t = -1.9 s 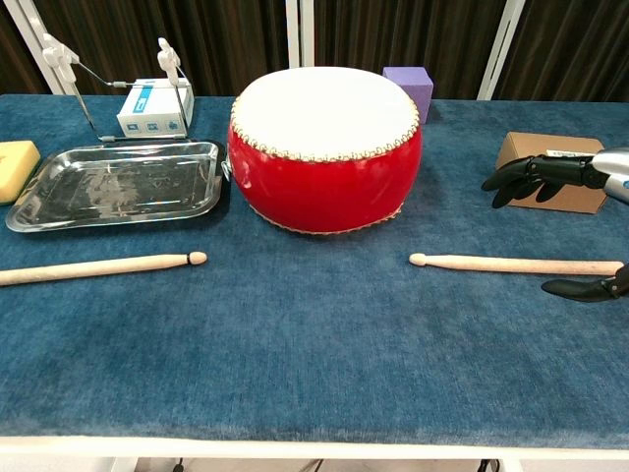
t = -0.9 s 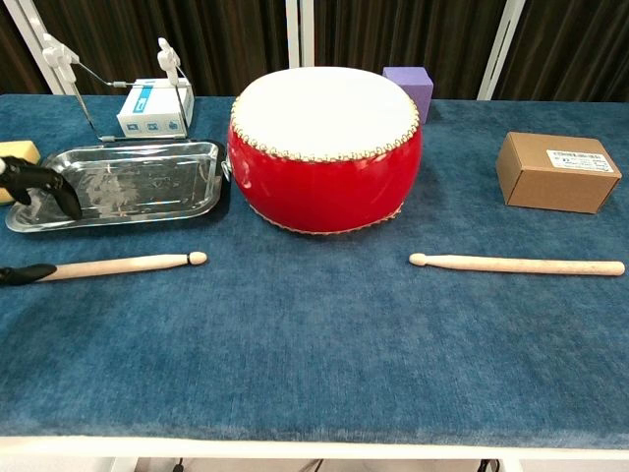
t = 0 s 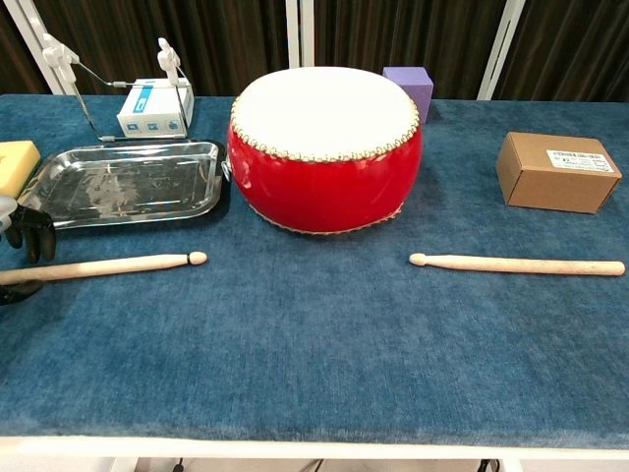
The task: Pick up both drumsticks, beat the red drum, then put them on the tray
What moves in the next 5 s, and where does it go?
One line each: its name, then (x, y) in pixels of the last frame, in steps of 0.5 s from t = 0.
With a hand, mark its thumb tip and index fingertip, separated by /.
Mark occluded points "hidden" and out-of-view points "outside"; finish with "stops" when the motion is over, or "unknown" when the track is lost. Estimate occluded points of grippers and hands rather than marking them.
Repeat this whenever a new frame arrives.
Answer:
wooden drumstick with black ring: (96, 268) (93, 265) (93, 265) (95, 264) (83, 247) (74, 219) (85, 216) (81, 217) (75, 200) (82, 156) (141, 94)
plain wooden drumstick: (517, 265) (517, 265) (517, 265) (517, 265) (517, 265) (517, 265) (517, 265) (513, 263) (510, 238) (527, 119) (500, 55)
left hand: (42, 284)/(49, 259) (33, 277)/(38, 264) (37, 277)/(41, 263) (39, 277)/(43, 262) (29, 263)/(34, 247) (21, 240)/(26, 223) (30, 236)/(34, 220) (26, 237)/(30, 221) (17, 224)/(20, 209) (16, 181)/(19, 166) (75, 104)/(78, 88)
right hand: outside outside outside outside outside outside (586, 278)/(581, 253) (566, 276)/(565, 258) (565, 249)/(563, 231) (596, 138)/(591, 115) (563, 70)/(557, 48)

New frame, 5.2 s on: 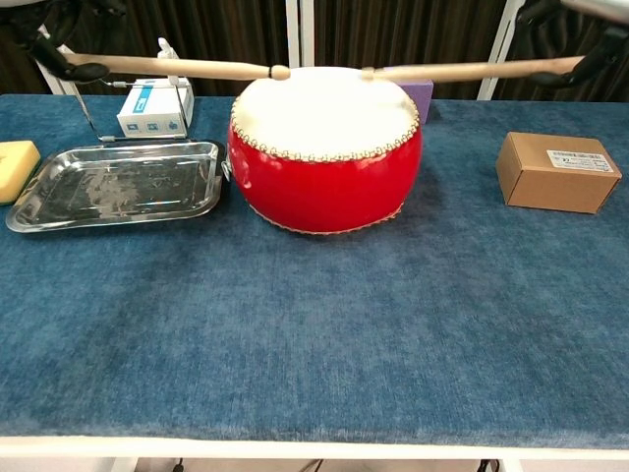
wooden drumstick with black ring: (173, 67) (243, 100) (200, 36) (219, 84) (213, 64) (179, 81) (120, 111) (128, 174) (126, 201) stops
plain wooden drumstick: (475, 71) (452, 1) (460, 84) (447, 0) (435, 38) (432, 0) hidden hidden (395, 32) (312, 40) (280, 43)
left hand: (107, 70)/(111, 53) (177, 99)/(183, 87) (141, 45)/(144, 29) (161, 88)/(167, 74) (155, 74)/(160, 58) (122, 96)/(128, 80) (69, 131)/(73, 115) (76, 163)/(84, 138) (57, 127)/(76, 74) (134, 67)/(151, 33) (224, 41)/(240, 10)
right hand: (529, 78)/(522, 58) (518, 11)/(511, 0) (517, 84)/(509, 68) (517, 9)/(509, 0) (500, 47)/(493, 30) (504, 15)/(499, 0) outside (551, 13)/(542, 7) (478, 46)/(467, 25) (387, 54)/(375, 33) (348, 57)/(335, 35)

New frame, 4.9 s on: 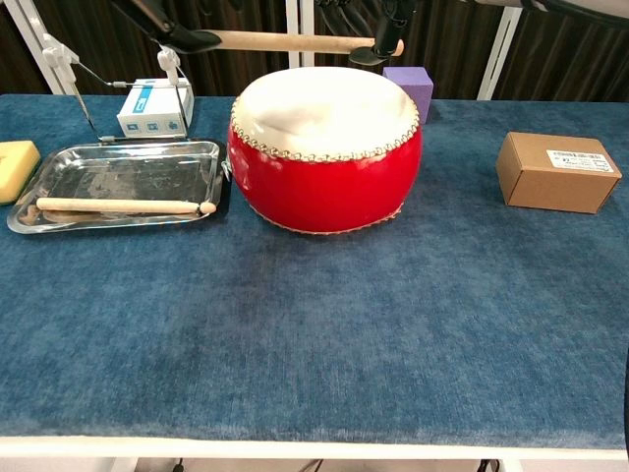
plain wooden drumstick: (282, 42) (271, 44) (253, 48) (251, 48) (247, 49) (249, 50) (247, 49) (241, 47) (227, 32) (113, 42) (39, 115)
left hand: (221, 40)/(239, 10) (238, 42)/(247, 13) (252, 56)/(266, 29) (255, 64)/(270, 34) (254, 57)/(259, 40) (253, 58)/(239, 43) (252, 56)/(243, 41) (250, 57)/(252, 41) (236, 39)/(228, 23) (124, 49)/(118, 32) (52, 122)/(53, 107)
right hand: (349, 56)/(336, 34) (342, 59)/(331, 38) (326, 63)/(316, 42) (323, 66)/(314, 45) (320, 65)/(312, 44) (321, 61)/(313, 42) (326, 68)/(312, 42) (338, 84)/(310, 41) (359, 56)/(339, 0) (502, 21)/(486, 0) outside

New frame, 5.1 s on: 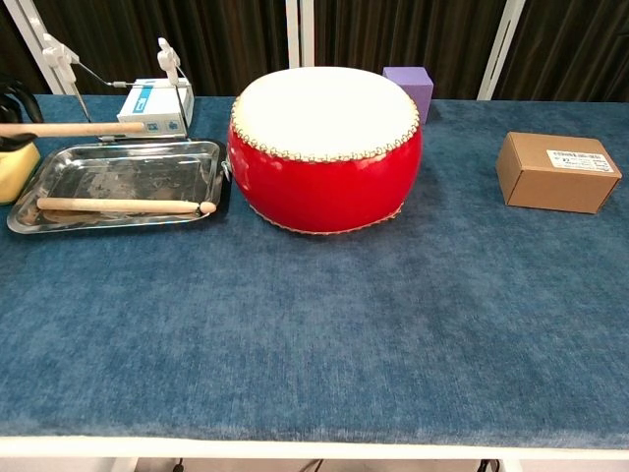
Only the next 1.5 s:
plain wooden drumstick: (25, 130) (112, 170) (103, 191) (103, 191)
left hand: (37, 137)/(40, 122) (93, 172)/(100, 162) (49, 176)/(69, 99) outside

